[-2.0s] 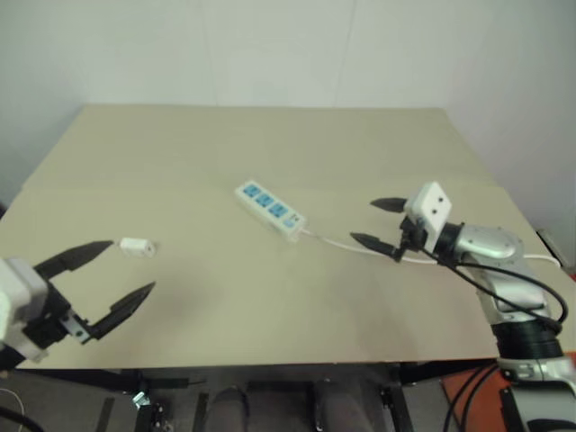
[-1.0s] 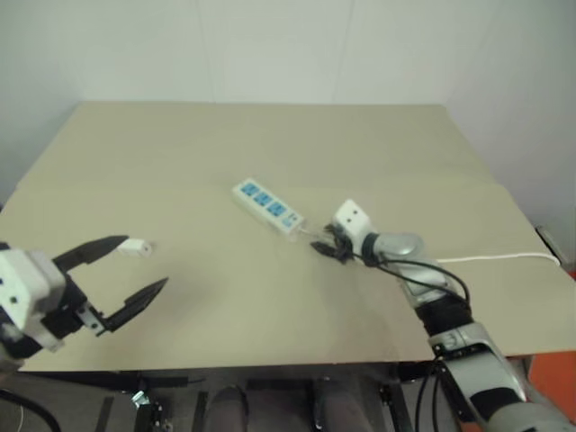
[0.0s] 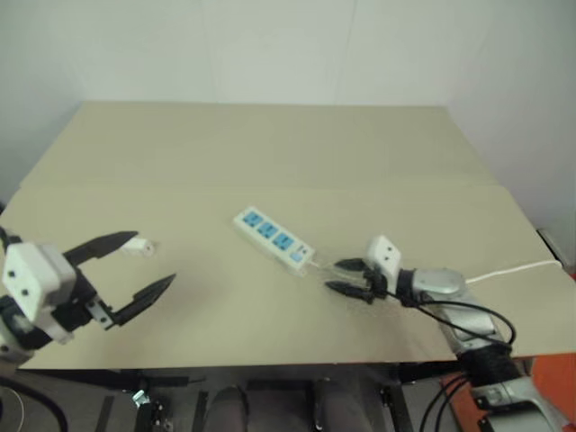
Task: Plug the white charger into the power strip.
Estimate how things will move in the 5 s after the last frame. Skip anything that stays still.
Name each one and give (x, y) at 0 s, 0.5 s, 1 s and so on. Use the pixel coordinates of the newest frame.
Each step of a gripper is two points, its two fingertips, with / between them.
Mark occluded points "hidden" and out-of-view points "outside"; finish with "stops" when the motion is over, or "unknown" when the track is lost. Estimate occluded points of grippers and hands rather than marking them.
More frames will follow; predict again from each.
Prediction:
white power strip with blue sockets: (274, 239) (274, 239) (267, 242) (262, 244) (255, 247) (248, 259) (245, 278) (250, 268) (261, 260) stops
white charger: (137, 247) (137, 247) (134, 248) (129, 251) (123, 255) (122, 254) (119, 253) (121, 252) (131, 247) stops
left gripper: (139, 232)/(176, 274) (140, 232)/(177, 274) (141, 238)/(176, 279) (142, 236)/(177, 278) (142, 237)/(177, 279) (141, 235)/(173, 280) (130, 225)/(150, 270) (119, 208)/(127, 254) (136, 204)/(131, 245) (139, 227)/(125, 257) (144, 239)/(133, 264)
right gripper: (334, 264)/(324, 283) (301, 231)/(278, 254) (293, 243)/(275, 269) (289, 243)/(266, 268) (281, 245)/(262, 270) (276, 251)/(263, 279) (275, 259)/(270, 293) (279, 252)/(273, 286) (288, 247)/(282, 279) stops

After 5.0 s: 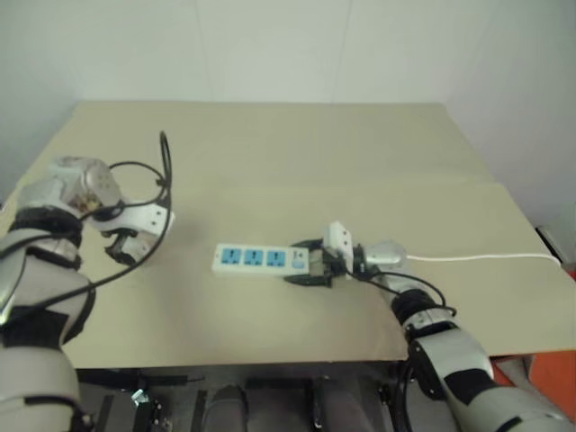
white charger: (131, 247) (132, 248) (184, 190) (251, 176) (259, 210) (267, 244) (272, 250) (275, 248) (273, 250) stops
left gripper: (144, 239)/(133, 264) (143, 246)/(139, 261) (197, 184)/(196, 201) (261, 163)/(265, 177) (269, 198)/(273, 213) (277, 233)/(280, 248) (282, 240)/(284, 255) (286, 237)/(288, 251) (283, 239)/(286, 252) (283, 241)/(285, 255) (281, 242)/(284, 257)

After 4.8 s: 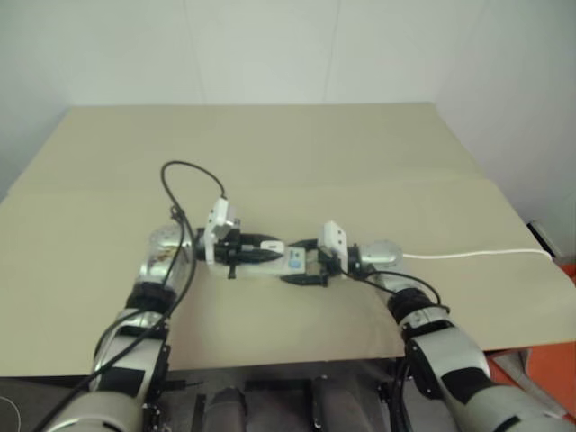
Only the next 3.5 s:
left gripper: (282, 241)/(284, 256) (281, 244)/(283, 259) (281, 246)/(283, 261) (281, 248)/(283, 263) (276, 251)/(279, 272) (261, 228)/(264, 260) (227, 217)/(231, 254) (199, 229)/(204, 268)
right gripper: (286, 245)/(279, 278) (285, 247)/(278, 280) (286, 249)/(279, 281) (287, 250)/(279, 283) (288, 252)/(281, 284) (288, 251)/(281, 285) (297, 240)/(291, 274) (311, 228)/(308, 263)

